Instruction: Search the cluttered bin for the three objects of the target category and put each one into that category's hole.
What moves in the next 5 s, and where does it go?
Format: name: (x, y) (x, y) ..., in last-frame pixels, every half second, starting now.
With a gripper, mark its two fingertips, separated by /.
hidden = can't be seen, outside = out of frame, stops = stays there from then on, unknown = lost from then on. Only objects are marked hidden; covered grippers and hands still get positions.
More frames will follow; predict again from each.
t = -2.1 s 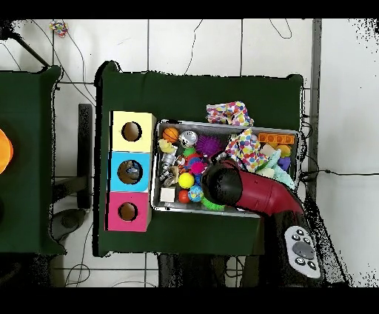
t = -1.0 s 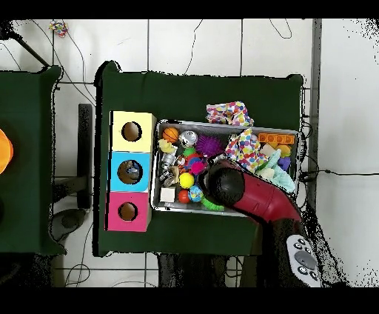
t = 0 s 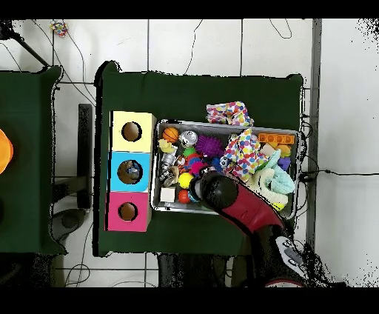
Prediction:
purple spiky ball: (209, 146) (209, 146) (209, 146) (209, 146) (209, 146) (209, 146) (210, 146) (214, 143) (221, 138) stops
silver can: (188, 139) (188, 139) (188, 139) (188, 139) (188, 139) (188, 138) (189, 138) (192, 138) (201, 141) stops
polka-dot cloth: (245, 154) (245, 154) (245, 154) (245, 154) (245, 154) (245, 154) (245, 154) (248, 152) (253, 147) stops
blue spiky ball with eyes: (219, 165) (217, 167) (215, 168) (214, 170) (214, 170) (215, 170) (215, 169) hidden hidden hidden (214, 177)
rainbow spiky caterpillar: (194, 162) (194, 160) (195, 159) (195, 159) (195, 159) (196, 158) (198, 157) (207, 155) (223, 153) (225, 156) (224, 157)
gripper: (209, 174)/(212, 185) (192, 169)/(195, 180) (180, 163)/(183, 174) (172, 159)/(174, 169) (170, 157)/(172, 168) (173, 155)/(175, 165) (176, 154)/(182, 163) (189, 151)/(197, 158) (222, 159)/(230, 166) (229, 162)/(236, 169) (222, 180)/(229, 189)

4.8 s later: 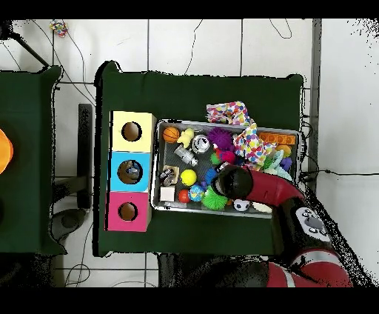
gripper: (225, 170)/(232, 178) (217, 186)/(224, 196) (205, 186)/(212, 196) (205, 183)/(212, 193) (219, 182)/(227, 191) (238, 182)/(246, 191) (249, 181)/(257, 189) (254, 178)/(262, 187) (258, 178)/(266, 187) (261, 179)/(269, 188) (254, 175)/(261, 184)

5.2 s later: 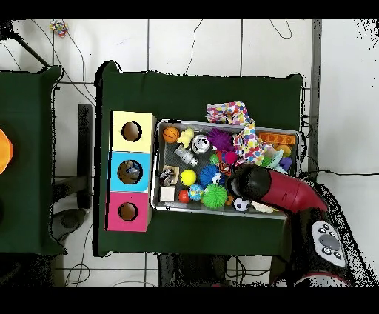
yellow smiley ball: (188, 177) (188, 177) (188, 177) (187, 177) (184, 178) (181, 179) (179, 181) (174, 184) (170, 190) (169, 191) (174, 198)
polka-dot cloth: (244, 166) (238, 163) (237, 162) (235, 162) (231, 162) (224, 162) (221, 162) (209, 164) (196, 167) (193, 169) (197, 169)
green spiky ball: (214, 195) (214, 195) (214, 195) (214, 195) (213, 195) (210, 194) (209, 193) (203, 195) (199, 198) (197, 198) hidden
globe ball: (196, 192) (196, 192) (196, 192) (195, 191) (194, 191) (191, 191) (191, 193) (185, 196) (182, 200) (181, 201) (189, 201)
blue spiky ball with eyes: (211, 176) (210, 176) (210, 176) (207, 176) (203, 175) (197, 175) (193, 174) (183, 175) (170, 175) (168, 176) (167, 177)
rainbow spiky caterpillar: (224, 157) (222, 157) (221, 157) (220, 157) (217, 157) (213, 156) (209, 155) (199, 157) (192, 157) stops
cream cloth: (266, 190) (266, 190) (266, 190) (266, 190) (265, 190) (265, 190) (264, 190) (261, 189) (257, 188) stops
gripper: (244, 174)/(250, 183) (234, 169)/(240, 178) (234, 169)/(239, 178) (231, 169)/(234, 179) (214, 174)/(215, 184) (207, 172)/(208, 182) (200, 170)/(200, 180) (185, 171)/(184, 181) (176, 174)/(176, 184) (175, 174)/(175, 185) (185, 177)/(189, 187)

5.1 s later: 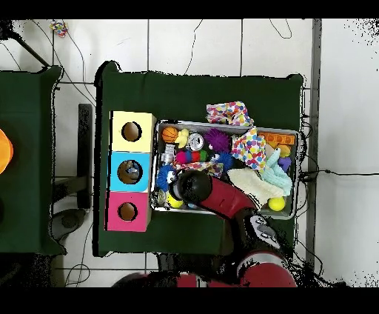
yellow smiley ball: (175, 199) (187, 184) (186, 184) (186, 184) (186, 184) (186, 184) (186, 184) (185, 185) (181, 186) (177, 189) (177, 191)
polka-dot cloth: (249, 149) (249, 149) (249, 149) (249, 150) (250, 151) (250, 151) (250, 151) (250, 151) (249, 153) (247, 157) (245, 162)
polka-dot cloth: (198, 169) (200, 168) (203, 169) (203, 170) (203, 170) (202, 170) (199, 169) (196, 168) (191, 166) (185, 164) (181, 164)
green spiky ball: hidden hidden (203, 184) (204, 184) (204, 184) (204, 184) (204, 184) (201, 184) (194, 182) (185, 180) (179, 180)
globe ball: (191, 201) (198, 201) (198, 201) (198, 201) (198, 201) (198, 201) (198, 201) (196, 201) (195, 200) (198, 200) (200, 201)
blue spiky ball with eyes: (223, 161) (223, 161) (223, 161) (223, 161) (223, 161) (222, 161) (220, 158) (216, 154) (213, 151) stops
rainbow spiky caterpillar: (192, 156) (192, 156) (192, 156) (192, 156) (192, 156) (192, 156) (192, 156) (191, 156) (189, 155) (188, 151) (184, 144)
mint green cloth: (276, 174) (276, 174) (276, 174) (276, 174) (276, 174) (276, 174) (275, 173) (272, 172) (261, 173) (246, 177) (237, 178)
cream cloth: (255, 188) (255, 188) hidden hidden (253, 188) (252, 187) (250, 186) (242, 181) (228, 177) (218, 178) hidden
gripper: (186, 177)/(191, 187) (214, 168)/(222, 178) (245, 148)/(253, 158) (253, 156)/(259, 167) (251, 181)/(256, 191) (243, 183)/(247, 193) (241, 179)/(243, 190) (231, 174)/(229, 185) (211, 171)/(206, 180) (195, 165)/(189, 174) (187, 160)/(180, 168)

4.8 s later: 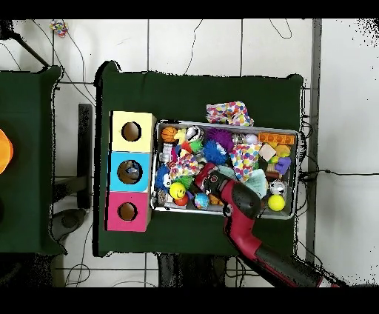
yellow smiley ball: (177, 190) (176, 191) (178, 189) (181, 190) hidden (190, 187) stops
polka-dot cloth: (245, 161) (245, 164) (245, 165) (245, 165) (249, 163) (268, 160) (271, 158) (274, 157) (275, 155) (274, 151) (274, 150)
polka-dot cloth: (184, 166) (178, 161) (178, 160) (176, 159) (175, 160) (192, 162) stops
green spiky ball: (183, 181) (173, 179) (171, 179) hidden hidden hidden hidden hidden hidden hidden hidden
globe ball: (201, 201) (199, 201) (201, 201) hidden hidden (226, 203) stops
red ball: (181, 199) (181, 199) (185, 200) (202, 203) (209, 203) stops
blue spiky ball with eyes: (164, 178) (159, 184) (158, 187) (159, 187) (162, 186) (168, 183) stops
blue spiky ball with eyes: (216, 152) (208, 152) (205, 152) (205, 153) (211, 153) (231, 157) (231, 158) (231, 159) stops
rainbow spiky caterpillar: (188, 148) (178, 138) (174, 134) (173, 135) (173, 137) (174, 140) stops
mint green cloth: (243, 180) (228, 175) (221, 173) (219, 172) (219, 168) (248, 166) (255, 163) (258, 162) (265, 162) (278, 164) (290, 163)
cream cloth: hidden hidden hidden hidden hidden (234, 176) (237, 176) (240, 177) (249, 177) (264, 180) (271, 179)
gripper: (191, 162)/(185, 171) (171, 159)/(166, 169) (173, 157)/(168, 167) (174, 166)/(176, 176) (191, 163)/(198, 170) (237, 166)/(244, 174) (244, 169)/(251, 177) (245, 168)/(252, 177) (256, 170)/(264, 178) (271, 175)/(280, 183) (280, 173)/(289, 181)

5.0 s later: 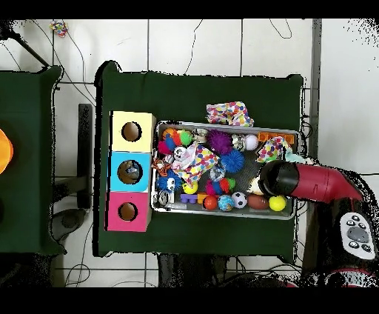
mint green cloth: (290, 163) (291, 162) (284, 164) (279, 163) (271, 161) (268, 159) (267, 159) (270, 159) stops
cream cloth: (271, 179) (271, 179) (264, 181) (261, 184) (260, 190) stops
gripper: (280, 173)/(289, 181) (281, 171)/(289, 180) (268, 178)/(273, 188) (258, 181)/(263, 191) (258, 173)/(263, 183) (265, 160)/(271, 171) (262, 161)/(268, 172) (249, 167)/(254, 177) (235, 170)/(241, 180) (229, 169)/(234, 179) (223, 168)/(228, 178)

